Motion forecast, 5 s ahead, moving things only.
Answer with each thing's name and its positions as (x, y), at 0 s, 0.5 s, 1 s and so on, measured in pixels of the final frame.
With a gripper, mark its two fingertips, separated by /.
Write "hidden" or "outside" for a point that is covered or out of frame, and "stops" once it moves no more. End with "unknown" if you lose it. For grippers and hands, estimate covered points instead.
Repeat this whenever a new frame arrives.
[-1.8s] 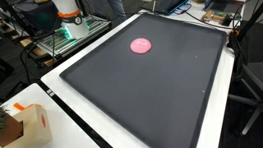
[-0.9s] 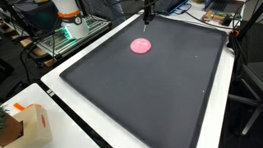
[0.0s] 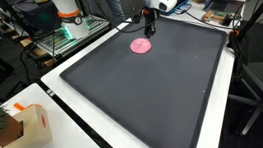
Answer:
thin pale stick: (147, 39) (146, 41) (146, 41) (146, 42) (146, 41) (148, 37) (147, 23) hidden hidden hidden hidden
gripper: (148, 38)/(147, 37) (146, 40)/(146, 39) (147, 41)/(146, 39) (147, 41)/(146, 39) (147, 40)/(146, 39) (148, 35)/(148, 33) (148, 21)/(147, 19) (145, 5)/(145, 3) outside outside outside

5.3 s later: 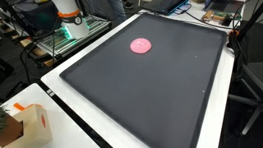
thin pale stick: hidden hidden (122, 17) (126, 26) (130, 34) (133, 40) (135, 44) (136, 46) (138, 46) (139, 39) (141, 33)
gripper: outside (131, 6)/(131, 4) (126, 16)/(126, 14) (127, 25)/(127, 23) (129, 32)/(128, 29) (129, 38)/(129, 36) (131, 44)/(130, 41) (132, 48)/(131, 45) (134, 50)/(134, 48) (139, 46)/(139, 44) (144, 33)/(144, 30)

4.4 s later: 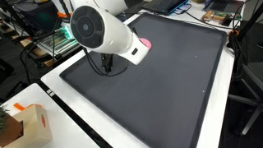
thin pale stick: (139, 41) (141, 34) (143, 27) (145, 21) (145, 21) (146, 22) (146, 20) (147, 20) (148, 21) (149, 23) (149, 26)
gripper: (138, 48)/(138, 45) (143, 36)/(143, 33) (145, 23)/(145, 21) (146, 19)/(145, 17) (147, 18)/(146, 17) (146, 18)/(146, 17) (147, 18)/(146, 17) (150, 13)/(149, 12) (151, 14)/(150, 14) (152, 18)/(152, 19) (152, 22)/(152, 23)

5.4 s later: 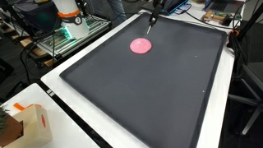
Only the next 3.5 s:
thin pale stick: (149, 29) (149, 31) (149, 33) (150, 34) (151, 33) (152, 30) (152, 23) (152, 20)
gripper: (152, 25)/(152, 26) (151, 28)/(151, 29) (153, 29)/(152, 30) (153, 30)/(153, 31) (155, 30)/(155, 30) (156, 26)/(155, 26) (155, 19)/(155, 19) (151, 11)/(152, 11)

